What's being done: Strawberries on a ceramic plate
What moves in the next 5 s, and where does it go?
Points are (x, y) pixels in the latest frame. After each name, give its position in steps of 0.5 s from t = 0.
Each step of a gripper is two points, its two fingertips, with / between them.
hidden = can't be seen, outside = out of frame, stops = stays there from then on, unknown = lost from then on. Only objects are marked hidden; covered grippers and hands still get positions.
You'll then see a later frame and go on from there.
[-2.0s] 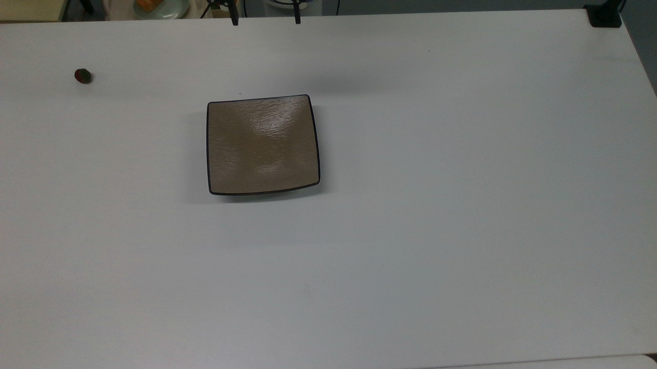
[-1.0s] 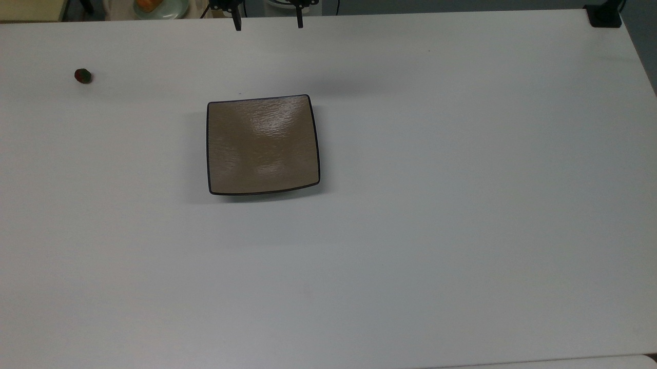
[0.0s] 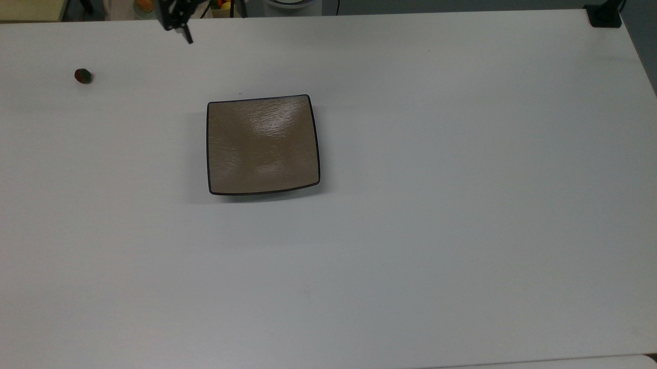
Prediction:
strawberry: (83, 76) (83, 76) (83, 76) (83, 76) (83, 76) (83, 76) (84, 75) (78, 60) (93, 45) (146, 47) (206, 58)
gripper: (193, 39)/(242, 17) (121, 38)/(171, 19) (78, 44)/(125, 26) (53, 64)/(97, 49) (57, 77)/(97, 62) (71, 85)/(101, 72) (80, 83)/(93, 77) (75, 71)/(88, 65) (81, 48)/(96, 42) (138, 56)/(155, 49) (202, 66)/(219, 60)

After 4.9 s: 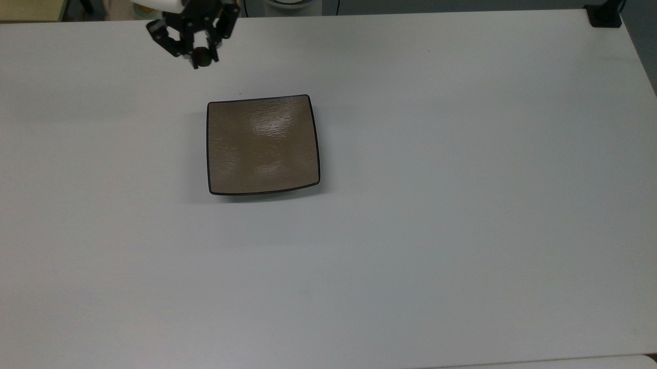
strawberry: (201, 56) (246, 74) (258, 102) (259, 131) (263, 145) (264, 152) (262, 156) stops
gripper: (196, 65)/(212, 59) (244, 80)/(260, 74) (253, 110)/(268, 104) (253, 140)/(267, 135) (257, 152)/(271, 146) (257, 160)/(274, 153) (242, 157)/(285, 143) (238, 106)/(289, 99) (232, 30)/(288, 29) (246, 14)/(302, 16) (247, 22)/(304, 19)

